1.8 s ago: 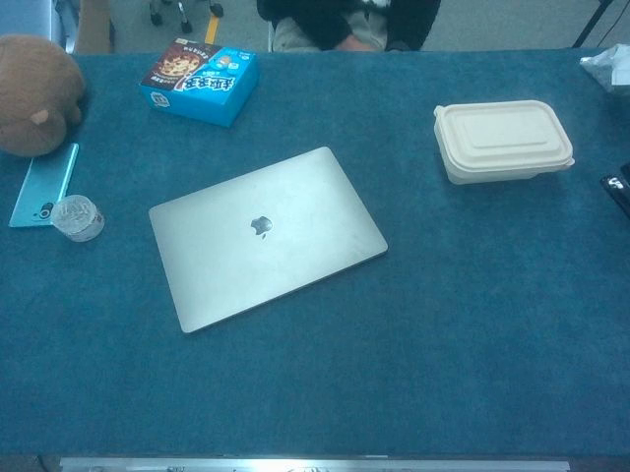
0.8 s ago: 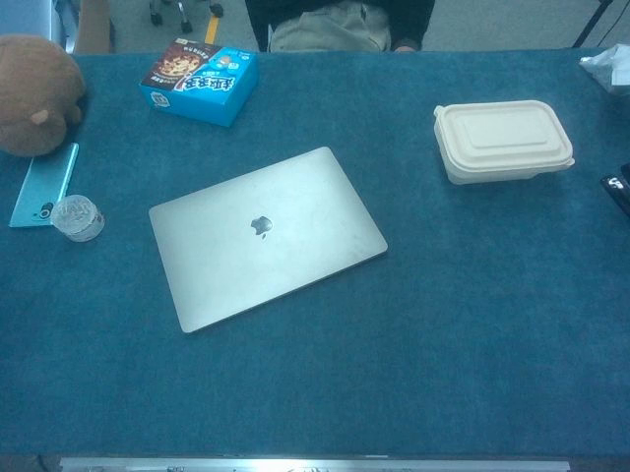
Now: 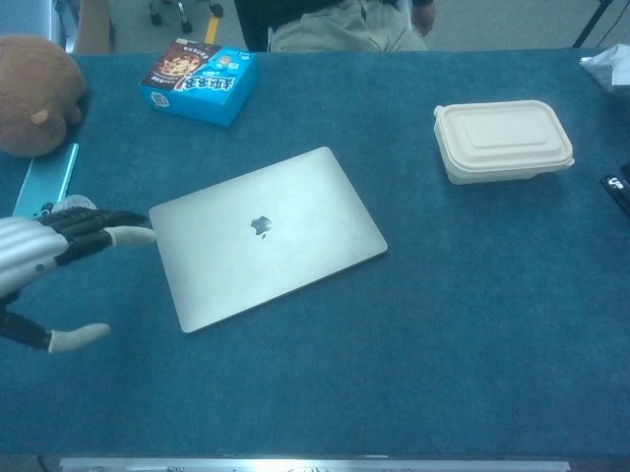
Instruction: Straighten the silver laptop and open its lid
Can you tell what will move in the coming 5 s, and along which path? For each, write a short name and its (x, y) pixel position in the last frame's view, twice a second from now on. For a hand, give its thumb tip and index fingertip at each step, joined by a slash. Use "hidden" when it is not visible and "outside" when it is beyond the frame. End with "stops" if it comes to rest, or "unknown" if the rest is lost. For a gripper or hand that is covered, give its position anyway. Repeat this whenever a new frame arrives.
silver laptop: (264, 235) (264, 235) (264, 235) (264, 235) (264, 235) (264, 235) (264, 235) (264, 235) (264, 233) (261, 221) (263, 209)
left robot hand: (108, 328)/(156, 237) (159, 335)/(213, 252) (205, 335)/(259, 257) (230, 327)/(278, 253) (231, 329)/(276, 261) (228, 322)/(273, 252) (226, 326)/(272, 255) (226, 329)/(273, 260) (222, 321)/(267, 255) (207, 302)/(250, 239) (203, 281)/(244, 216)

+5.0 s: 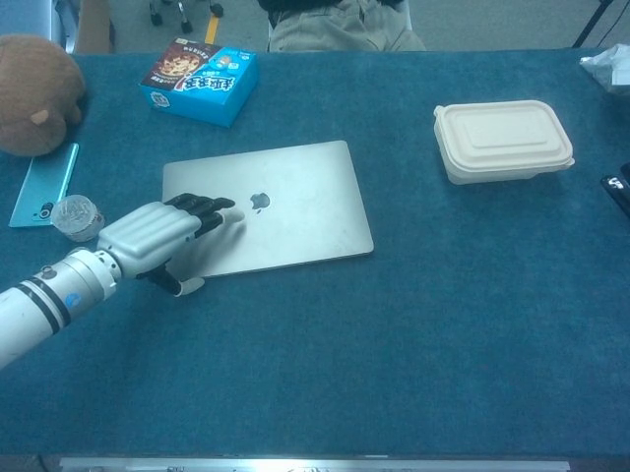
silver laptop: (263, 209) (266, 204) (270, 197) (273, 191) stops
left robot hand: (203, 281)/(244, 216) (206, 271)/(244, 208) (206, 259)/(244, 196) (206, 247)/(243, 184) (191, 233)/(226, 167) (130, 206)/(159, 127) (44, 184)/(62, 94) outside outside outside outside
right robot hand: outside outside outside outside outside outside outside (461, 166)/(426, 61) (356, 212)/(306, 117) (304, 239)/(248, 151) (277, 248)/(222, 170)

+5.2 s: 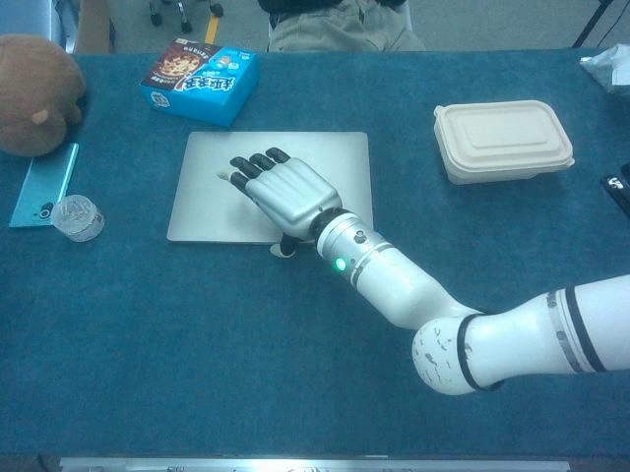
silver laptop: (275, 189) (275, 189) (274, 185) (271, 176) (268, 167) (268, 163) stops
left robot hand: outside outside outside outside outside (30, 282)/(85, 200) (86, 290)/(147, 218) (131, 287)/(191, 221) (163, 277)/(219, 218) (173, 268)/(222, 214) (173, 273)/(221, 219)
right robot hand: (271, 249)/(218, 174) (264, 247)/(214, 173) (260, 240)/(214, 173) (255, 218)/(212, 159) (252, 192)/(205, 132) (250, 173)/(202, 111) (249, 161)/(199, 98) (250, 152)/(200, 88) (251, 146)/(201, 83) (253, 143)/(203, 79) (259, 132)/(210, 65)

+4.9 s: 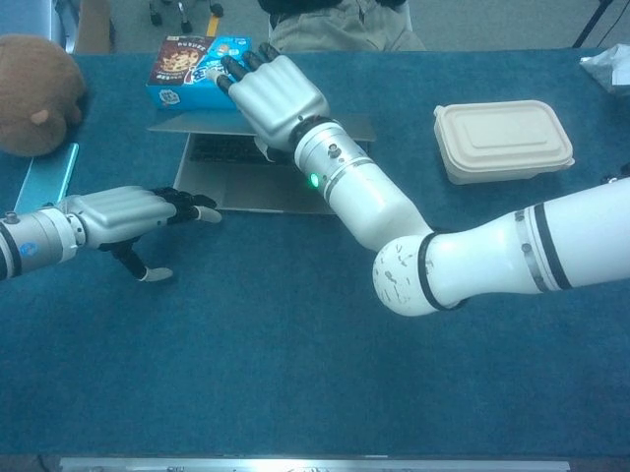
silver laptop: (271, 161) (272, 154) (271, 136) (271, 120) (273, 108) stops
left robot hand: (172, 272)/(220, 218) (174, 274)/(222, 220) (171, 275)/(219, 221) (171, 275)/(219, 221) (171, 275)/(221, 221) (172, 274)/(221, 221) (161, 257)/(209, 201) (110, 214)/(151, 144) outside outside outside
right robot hand: (256, 139)/(207, 73) (272, 103)/(225, 34) (287, 72)/(243, 5) (305, 44)/(261, 1) (328, 16)/(285, 0) (352, 5)/(310, 0) (347, 0)/(306, 0) outside outside outside outside

